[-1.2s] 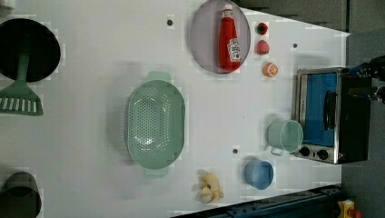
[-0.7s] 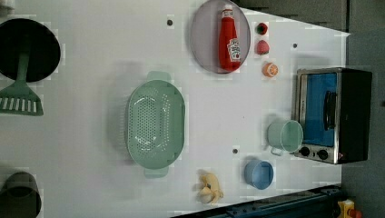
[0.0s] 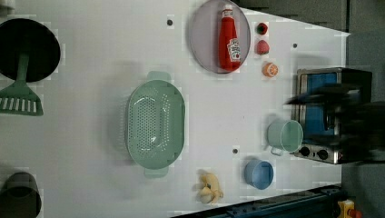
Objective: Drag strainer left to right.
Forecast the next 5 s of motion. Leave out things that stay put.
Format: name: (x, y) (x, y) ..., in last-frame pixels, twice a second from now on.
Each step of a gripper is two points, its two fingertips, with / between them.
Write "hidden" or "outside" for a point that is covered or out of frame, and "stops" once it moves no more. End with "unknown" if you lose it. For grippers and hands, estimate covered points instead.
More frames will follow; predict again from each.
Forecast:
green oval strainer: (155, 124) (155, 124) (155, 124) (156, 124) (160, 122) (164, 121) (185, 120) (208, 118) (226, 115) (241, 116) (252, 117)
black robot gripper: (284, 104)/(297, 141) (189, 119)/(202, 154) (159, 104)/(165, 139) (155, 106)/(158, 136) (161, 105)/(164, 134) (167, 103)/(169, 132) (186, 103)/(189, 130) (209, 102)/(211, 128) (229, 100)/(231, 125) (244, 100)/(247, 124) (253, 101)/(257, 125)

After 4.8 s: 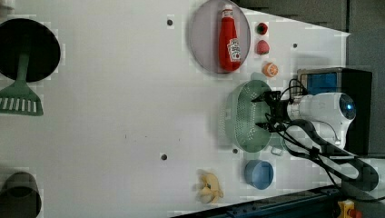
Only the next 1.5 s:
black robot gripper: (251, 101)/(255, 124) (256, 102)/(260, 126) (266, 99)/(276, 123) (305, 102)/(319, 127)

